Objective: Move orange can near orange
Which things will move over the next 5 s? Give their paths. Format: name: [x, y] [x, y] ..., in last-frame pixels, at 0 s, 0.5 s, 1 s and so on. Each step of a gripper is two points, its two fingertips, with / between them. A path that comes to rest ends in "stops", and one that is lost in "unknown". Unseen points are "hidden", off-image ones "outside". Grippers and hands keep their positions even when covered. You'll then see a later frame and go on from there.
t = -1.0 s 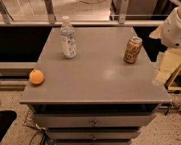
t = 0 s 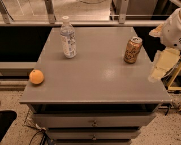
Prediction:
orange LaCroix can: [133, 50] [133, 50] [133, 50] [133, 50] [133, 50] [133, 50] [133, 50] [133, 50] [132, 50] [131, 50] [128, 49]
robot gripper with cream fingers: [152, 80]/[150, 34] [146, 77]/[152, 37] [140, 73]/[155, 39] [137, 69]/[156, 39] [133, 69]/[152, 41] [129, 67]/[147, 41] [126, 65]/[145, 41] [125, 61]/[141, 41] [125, 54]/[134, 44] [125, 53]/[132, 44] [121, 53]/[129, 43]

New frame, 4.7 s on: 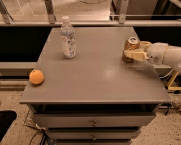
orange LaCroix can: [131, 50] [126, 49] [119, 54] [107, 64] [87, 76] [75, 79] [64, 81] [61, 80] [59, 80] stops
robot gripper with cream fingers: [124, 52]/[132, 44] [120, 53]/[128, 43] [113, 58]/[121, 48] [100, 67]/[109, 57] [80, 81]/[90, 69] [68, 85]/[77, 71] [57, 88]/[65, 72] [54, 88]/[62, 72] [53, 88]/[59, 71] stops

